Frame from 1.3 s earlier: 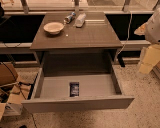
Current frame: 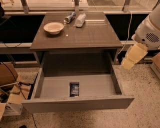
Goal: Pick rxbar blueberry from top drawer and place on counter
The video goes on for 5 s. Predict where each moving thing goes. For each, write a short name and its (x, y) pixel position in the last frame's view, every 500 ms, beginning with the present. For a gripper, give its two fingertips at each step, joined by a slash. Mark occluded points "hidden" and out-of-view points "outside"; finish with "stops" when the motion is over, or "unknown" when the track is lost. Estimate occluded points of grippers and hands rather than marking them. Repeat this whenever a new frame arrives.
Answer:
robot gripper with yellow fingers: (123, 70)/(132, 38) (115, 70)/(129, 40) (102, 69)/(120, 43) (95, 70)/(115, 46) (90, 69)/(111, 50) (82, 70)/(106, 59) (77, 72)/(103, 66) (75, 73)/(102, 68) (72, 79)/(98, 73) (68, 84)/(94, 79) (66, 85)/(93, 82)

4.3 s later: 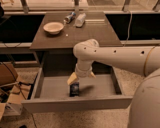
dark blue rxbar blueberry: (74, 90) (74, 90) (74, 90) (75, 90) (76, 90) (80, 90) (77, 91) (80, 87) (88, 77) (93, 60) (96, 45)
robot gripper with yellow fingers: (69, 84)/(95, 78) (67, 85)/(93, 81) (65, 86)/(91, 83) (66, 88)/(91, 87) (70, 90)/(92, 87) (75, 90)/(87, 88) (75, 89)/(82, 88) (80, 81)/(86, 81) (88, 71)/(94, 72) (94, 54)/(100, 55) (97, 39)/(102, 40)

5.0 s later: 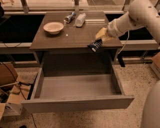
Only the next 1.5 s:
dark blue rxbar blueberry: (96, 45) (95, 34) (95, 33) (95, 35)
robot gripper with yellow fingers: (97, 39)/(102, 40) (97, 28)/(103, 29) (96, 24)/(102, 27) (94, 24)/(101, 28)

